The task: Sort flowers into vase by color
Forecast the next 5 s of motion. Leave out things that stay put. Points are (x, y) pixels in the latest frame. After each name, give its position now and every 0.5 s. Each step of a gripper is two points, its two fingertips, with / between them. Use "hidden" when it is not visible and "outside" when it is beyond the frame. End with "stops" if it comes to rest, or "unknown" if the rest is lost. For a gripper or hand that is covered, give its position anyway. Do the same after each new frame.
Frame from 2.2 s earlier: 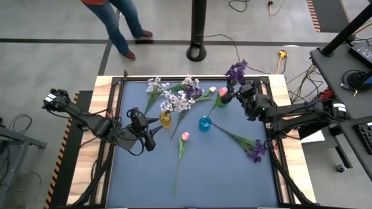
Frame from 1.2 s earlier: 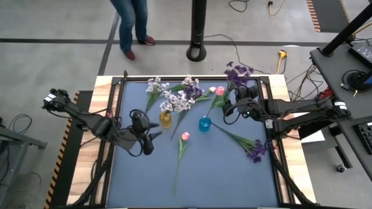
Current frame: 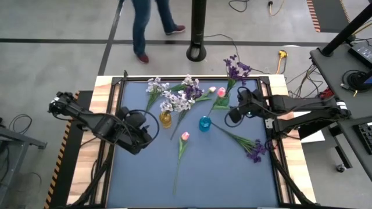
white flower bunch: (153, 95) (153, 95) (153, 95) (153, 95) (153, 95) (153, 95) (153, 95) (153, 94) (150, 89) (144, 75) (143, 72)
robot's left gripper: (144, 120)/(149, 125) (143, 122)/(147, 127) (142, 130)/(146, 134) (145, 139)/(148, 142) (144, 128)/(144, 129) (139, 116)/(142, 119) (142, 110)/(148, 114) (143, 111)/(145, 113) (142, 109)/(142, 109) (133, 94)/(133, 94) (138, 88)/(138, 88)
robot's right gripper: (230, 106)/(240, 98) (234, 112)/(243, 104) (239, 118)/(248, 110) (239, 118)/(248, 109) (239, 116)/(248, 107) (239, 117)/(248, 108) (238, 118)/(247, 109) (238, 118)/(246, 109) (237, 118)/(246, 109) (236, 118)/(245, 109) (232, 116)/(239, 107)

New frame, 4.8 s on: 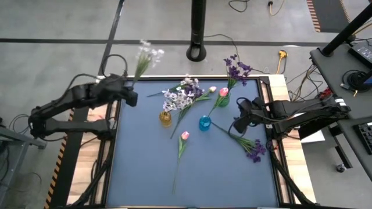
white flower bunch: (143, 64) (144, 83) (145, 103) (156, 121) (166, 140) (177, 158) (179, 172) (187, 165) (187, 163) (183, 166) (180, 164)
robot's left gripper: (133, 88)/(133, 88) (136, 96)/(136, 96) (141, 123)/(141, 123) (148, 139)/(148, 139) (158, 154)/(158, 154) (165, 161)/(165, 161) (174, 168)/(174, 168) (180, 163)/(180, 163) (182, 162)/(182, 162) (184, 157)/(184, 160) (177, 149)/(180, 163)
robot's right gripper: (234, 117)/(242, 108) (230, 123)/(236, 113) (227, 145)/(229, 132) (217, 160)/(216, 145) (208, 169)/(207, 152) (199, 173)/(199, 157) (189, 176)/(191, 158) (184, 176)/(184, 159) (181, 165)/(182, 160) (181, 162)/(181, 162) (189, 156)/(189, 155)

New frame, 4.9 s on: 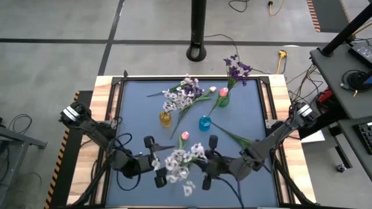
white flower bunch: (180, 165) (178, 160) (176, 158) (170, 152) (162, 135) (153, 116) (147, 100) (149, 100) (152, 100) (159, 102) (161, 102)
robot's left gripper: (176, 147)/(180, 160) (187, 149)/(189, 164) (194, 147)/(196, 156) (191, 148)/(191, 149) (173, 129)/(173, 129) (156, 107)/(157, 107) (161, 100)/(161, 100) (161, 100)/(161, 100) (160, 101)/(162, 103) (158, 102)/(163, 109) (154, 104)/(161, 113)
robot's right gripper: (188, 156)/(188, 156) (189, 155)/(189, 155) (189, 154)/(189, 154) (189, 158)/(190, 151) (194, 156)/(196, 145) (199, 151)/(201, 141) stops

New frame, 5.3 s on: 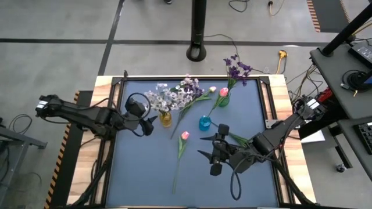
pink tulip: (181, 155) (181, 155) (181, 155) (181, 155) (181, 155) (181, 155) (180, 154) (181, 155) (183, 156) (187, 154) (192, 152)
robot's left gripper: (150, 107)/(157, 116) (147, 119)/(153, 128) (152, 140)/(158, 149) (169, 145)/(175, 156) (175, 152)/(182, 162) (174, 157)/(178, 163) (172, 159)/(172, 159) (171, 158)/(171, 158) (173, 160)/(173, 160) (180, 160)/(180, 160) (180, 153)/(180, 153)
robot's right gripper: (199, 149)/(201, 139) (206, 149)/(208, 139) (223, 154)/(225, 145) (230, 160)/(232, 151) (230, 158)/(232, 148) (230, 157)/(231, 148) (230, 157)/(231, 148) (229, 156)/(231, 147) (228, 153)/(229, 144) (226, 150)/(228, 141) (212, 161)/(212, 152)

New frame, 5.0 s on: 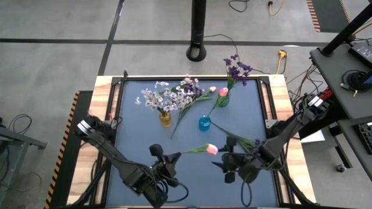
pink tulip: (192, 152) (198, 144) (202, 139) (201, 139) (202, 141) (219, 124) (233, 103) (230, 101) (218, 106) (210, 110) (209, 111)
robot's left gripper: (180, 153)/(180, 153) (183, 148)/(183, 148) (187, 145)/(187, 145) (188, 144)/(188, 144) (188, 144)/(188, 145) (185, 145)/(188, 153) (186, 140)/(187, 146) (194, 156)/(193, 160) (185, 142)/(185, 147) (183, 138)/(184, 143) (183, 138)/(184, 143)
robot's right gripper: (212, 161)/(212, 152) (206, 154)/(207, 145) (195, 149)/(197, 139) (192, 145)/(193, 139) (192, 140)/(192, 140) (211, 127)/(211, 126) (237, 93)/(237, 93) (224, 105)/(224, 105) (214, 104)/(214, 104) (208, 107)/(208, 107) (206, 109)/(209, 105)

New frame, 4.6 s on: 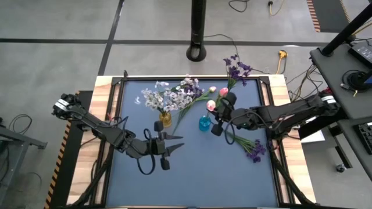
pink tulip: (209, 111) (209, 111) (215, 116) (220, 118) stops
robot's left gripper: (183, 138)/(184, 143) (183, 138)/(184, 143) (180, 139)/(181, 143) (181, 151)/(182, 156) (179, 146)/(182, 155) (179, 146)/(182, 155) (179, 144)/(182, 152) (176, 144)/(180, 152) (170, 138)/(174, 145) (169, 134)/(173, 139) (170, 135)/(171, 136)
robot's right gripper: (207, 108)/(207, 108) (206, 110)/(209, 104) (210, 114)/(214, 106) (215, 118)/(219, 107) (219, 122)/(223, 110) (224, 131)/(226, 119) (227, 135)/(229, 123) (227, 138)/(229, 126) stops

